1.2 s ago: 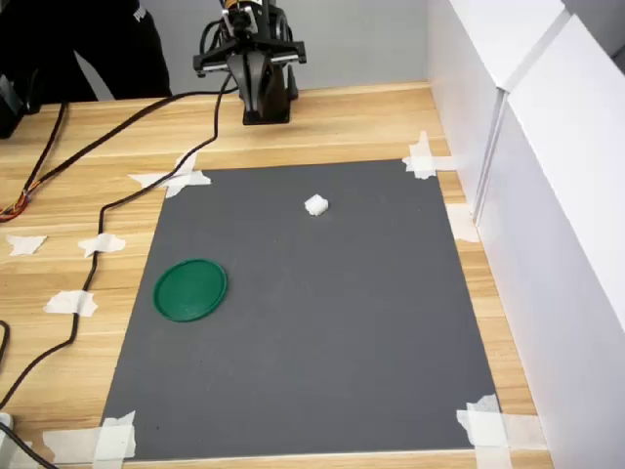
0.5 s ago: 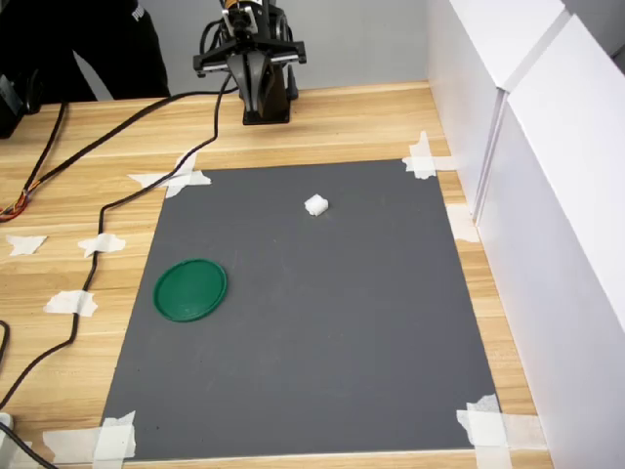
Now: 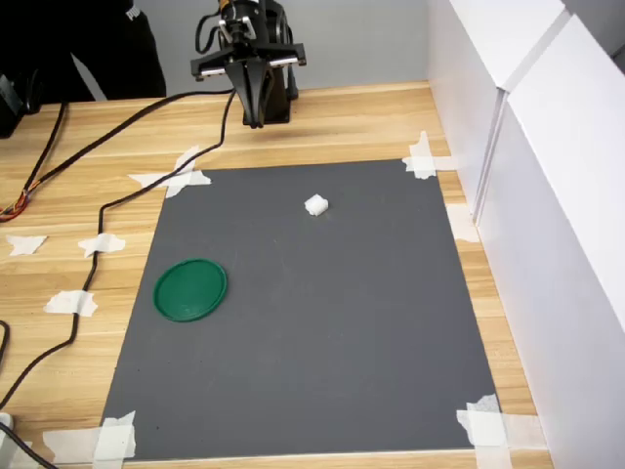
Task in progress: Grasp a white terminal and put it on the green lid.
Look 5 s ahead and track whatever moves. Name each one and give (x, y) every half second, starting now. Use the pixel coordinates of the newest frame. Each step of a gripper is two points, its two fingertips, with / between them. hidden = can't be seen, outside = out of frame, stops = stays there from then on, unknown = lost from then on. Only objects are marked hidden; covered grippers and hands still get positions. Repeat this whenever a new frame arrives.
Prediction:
gripper: (258, 128)/(258, 128) (265, 118)/(265, 118) (268, 115)/(267, 115) (274, 124)/(240, 146) (313, 119)/(278, 150) (320, 147)/(289, 178) (323, 163)/(297, 195) (328, 181)/(302, 214) (331, 187)/(305, 219) (331, 189)/(304, 221) (329, 192)/(305, 218)

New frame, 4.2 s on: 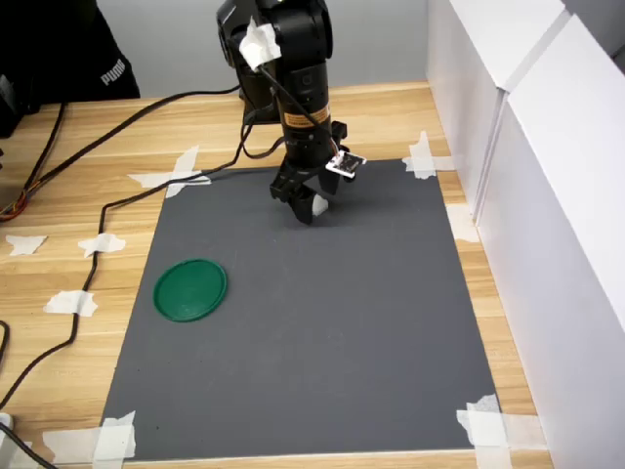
white terminal: (316, 205) (316, 205) (316, 204) (314, 201) (281, 194) (187, 221) (182, 263) (185, 284) stops
gripper: (330, 188)/(304, 221) (330, 189)/(304, 221) (328, 194)/(307, 216) (323, 192)/(309, 207) (292, 183)/(273, 199) (195, 216)/(168, 229) (192, 264)/(167, 277) (203, 276)/(173, 293) (210, 249)/(158, 275) (218, 165)/(210, 167) (265, 125)/(265, 125)

